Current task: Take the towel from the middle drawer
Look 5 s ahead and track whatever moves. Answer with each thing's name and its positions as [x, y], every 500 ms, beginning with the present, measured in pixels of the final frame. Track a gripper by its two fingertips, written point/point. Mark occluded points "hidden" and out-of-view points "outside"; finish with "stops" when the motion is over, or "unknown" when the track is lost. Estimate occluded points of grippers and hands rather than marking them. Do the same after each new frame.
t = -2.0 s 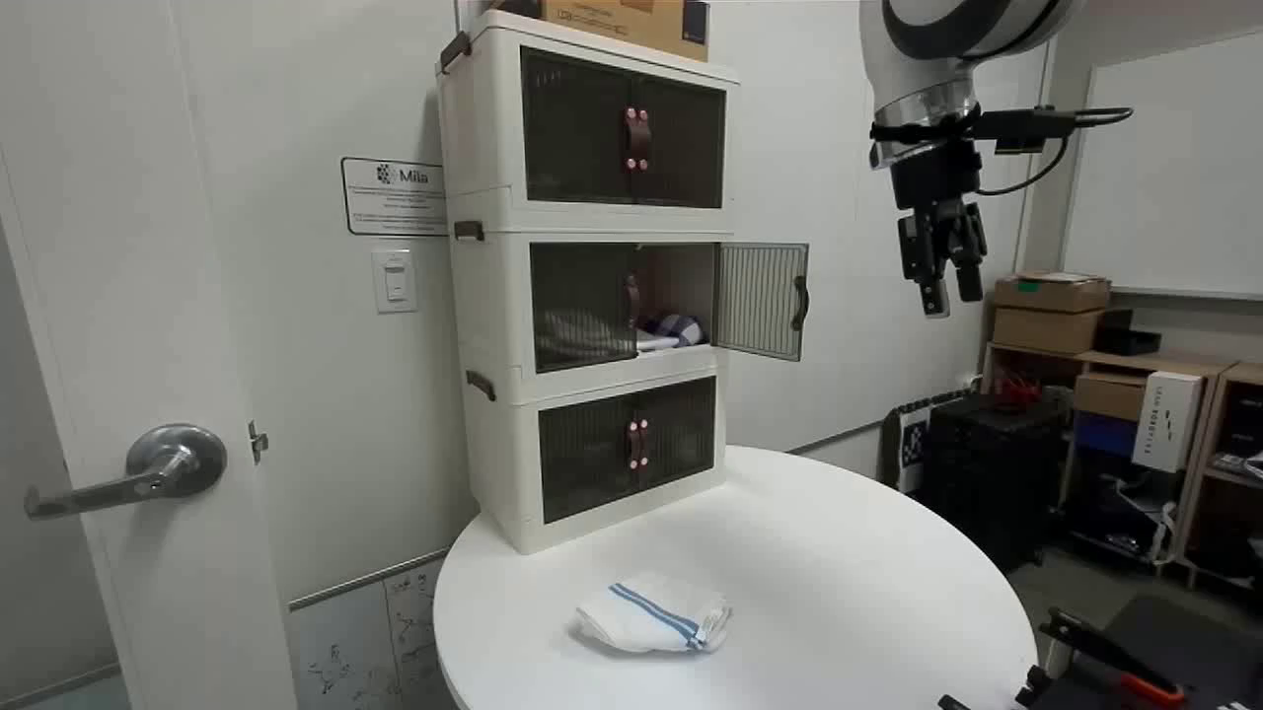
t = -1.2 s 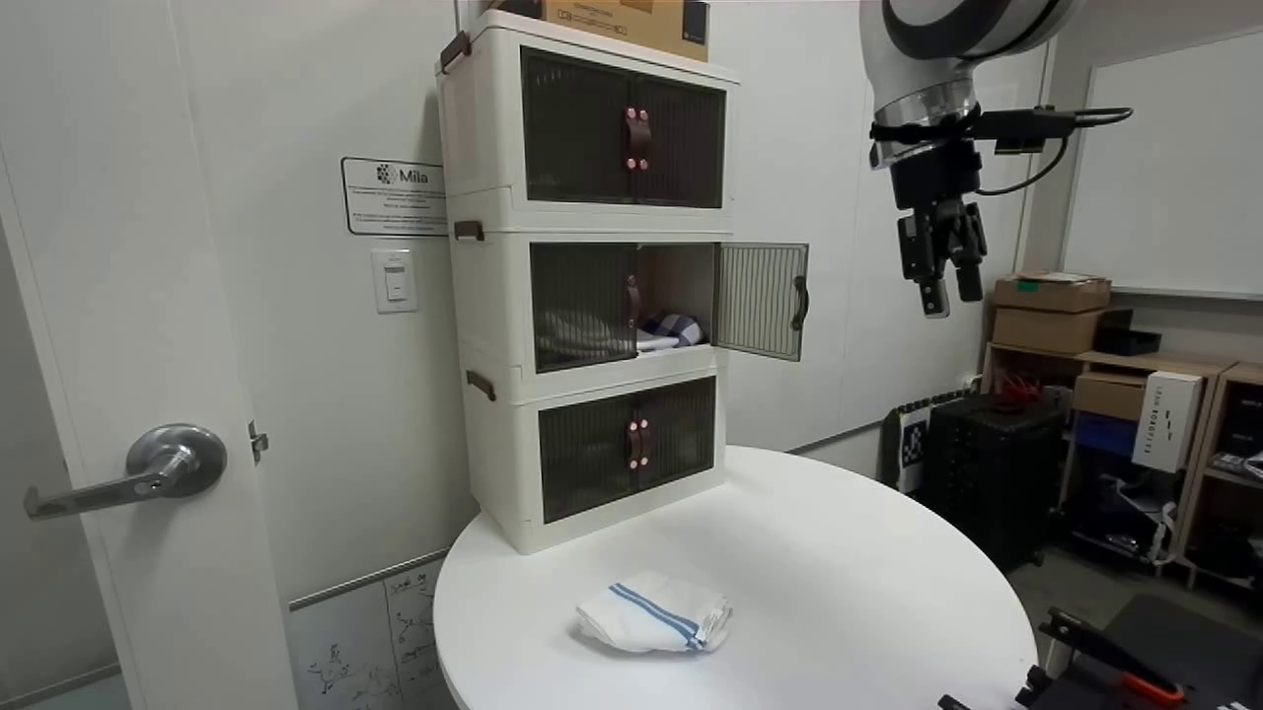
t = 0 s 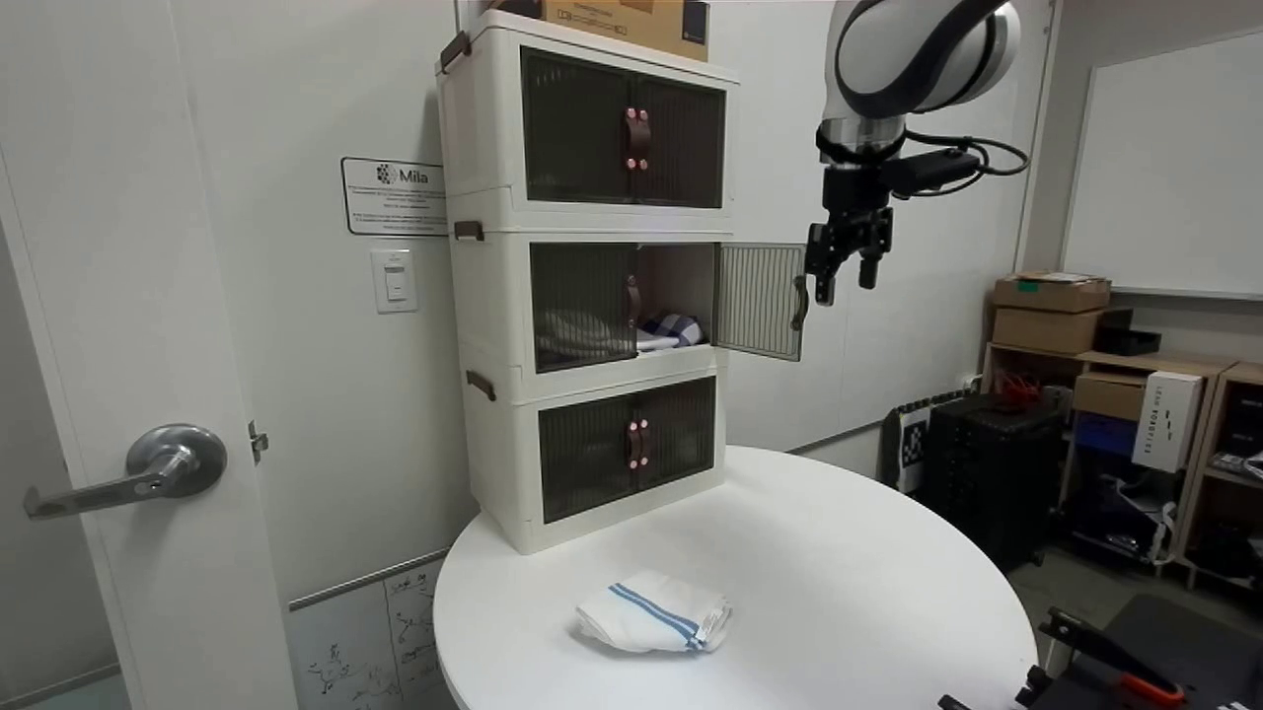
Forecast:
gripper: [865, 287]/[826, 304] [820, 284]/[783, 300] [800, 280]/[764, 296] [800, 278]/[765, 296] [781, 274]/[749, 295] [751, 279]/[719, 299] [727, 294]/[695, 313] [703, 303]/[672, 321] [685, 313]/[657, 333] [683, 323]/[657, 344] [698, 326]/[673, 350]

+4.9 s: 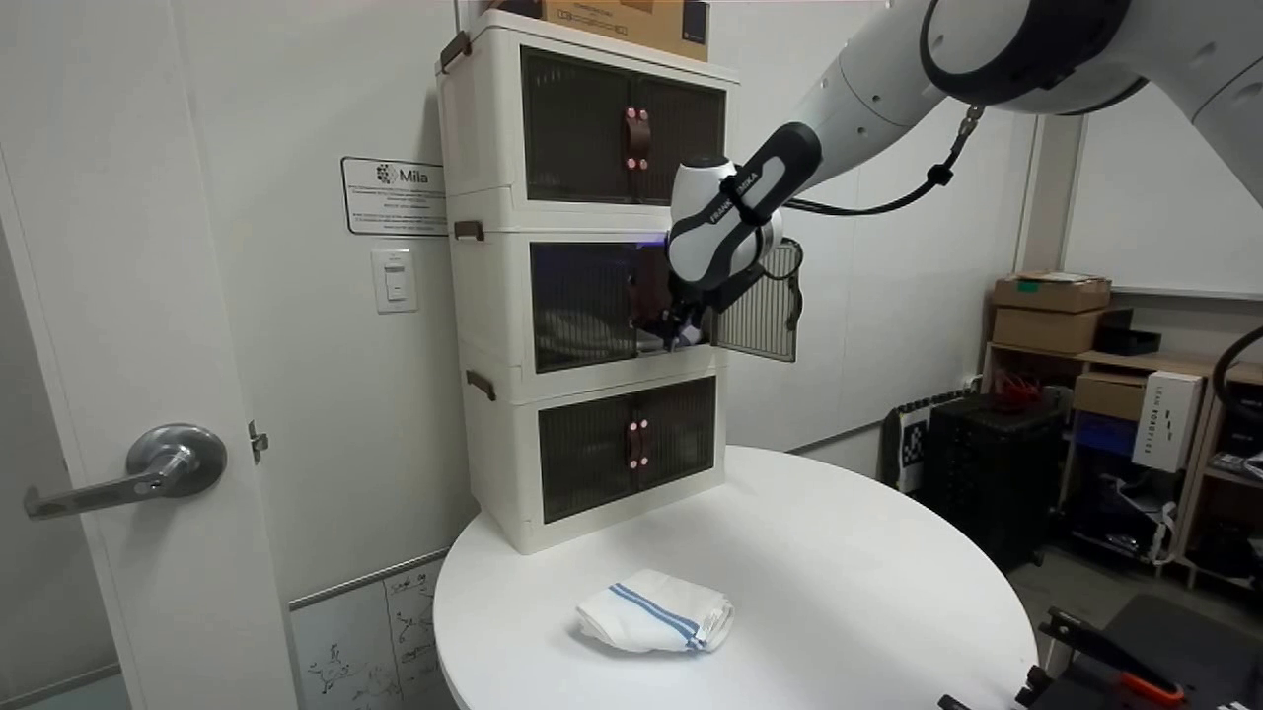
gripper: [695, 327]/[670, 350] [716, 313]/[693, 338] [706, 307]/[682, 331] [696, 308]/[671, 333] [688, 315]/[659, 338] [681, 323]/[649, 344] [683, 339]/[651, 360] [676, 335]/[645, 356] [660, 347]/[641, 360] [651, 349]/[648, 351] [653, 344]/[651, 345]

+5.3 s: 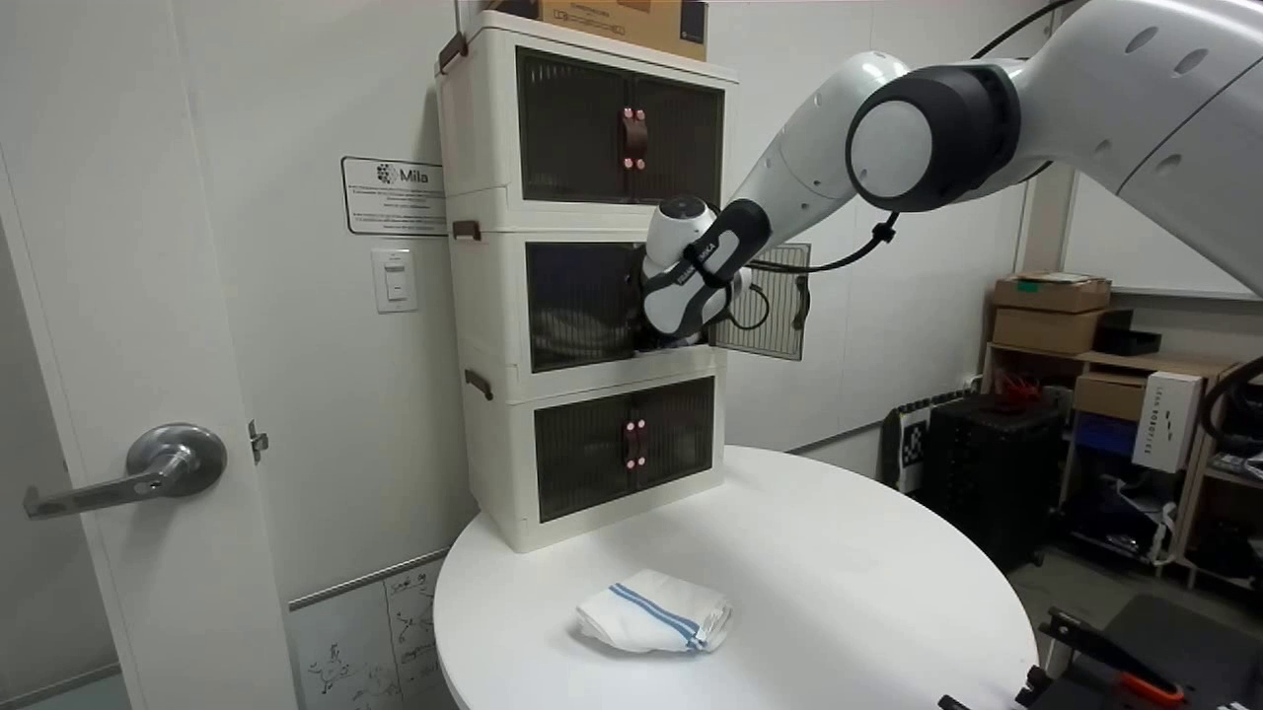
white towel with red stripes: [649, 339] [649, 327] [649, 315] [653, 310] [669, 331] [663, 387] [656, 443] [652, 494] [655, 526] [659, 549] [656, 581]
gripper: [652, 347]/[649, 348] [657, 341]/[655, 342] [676, 283]/[673, 284] [653, 284]/[650, 284] [669, 320]/[666, 321] [686, 372]/[683, 373] [690, 418]/[687, 419] [682, 468]/[679, 469] [693, 491]/[690, 491] [701, 505]/[699, 505] [712, 500]/[694, 498]

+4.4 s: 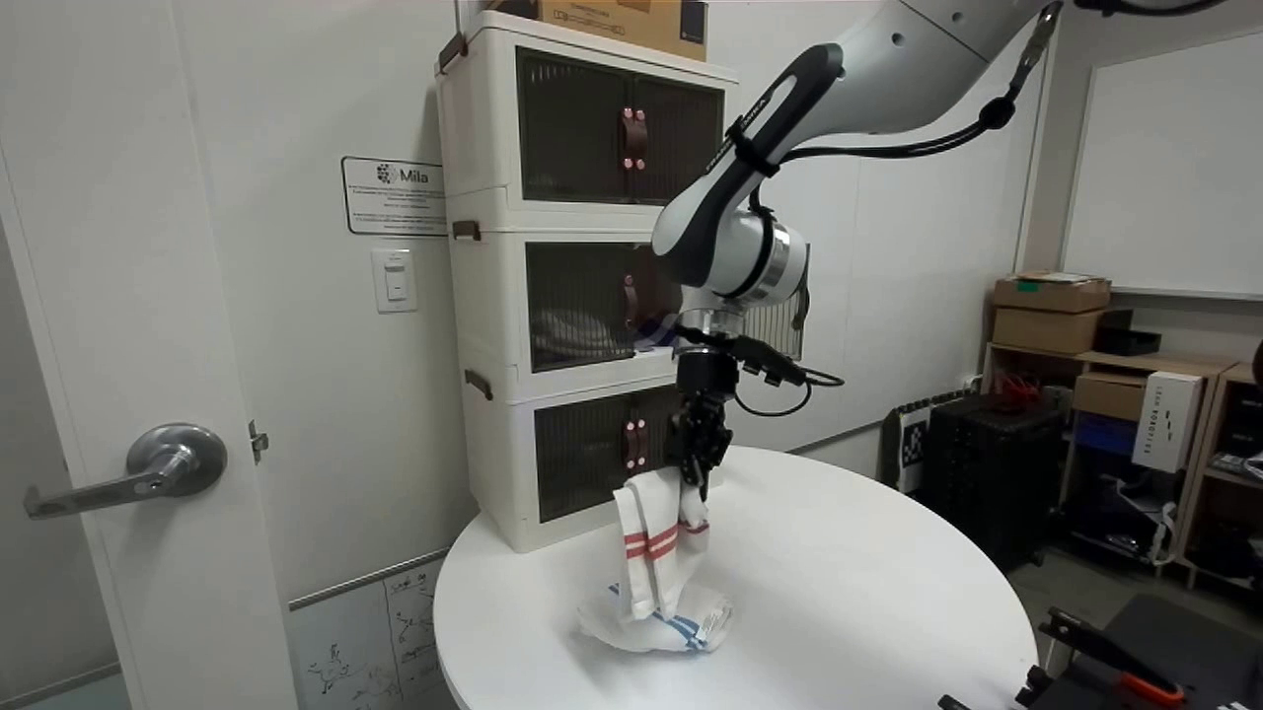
white towel with red stripes: [659, 542] [657, 574] [655, 606] [653, 627] stops
gripper: [700, 502]/[697, 502] [711, 504]/[697, 502] [705, 455]/[675, 455] [696, 408]/[658, 415] [681, 400]/[638, 409] [682, 402]/[640, 413] [688, 417]/[648, 436] [730, 410]/[686, 432] [754, 383]/[701, 397] [778, 368]/[721, 379] [781, 361]/[723, 370]

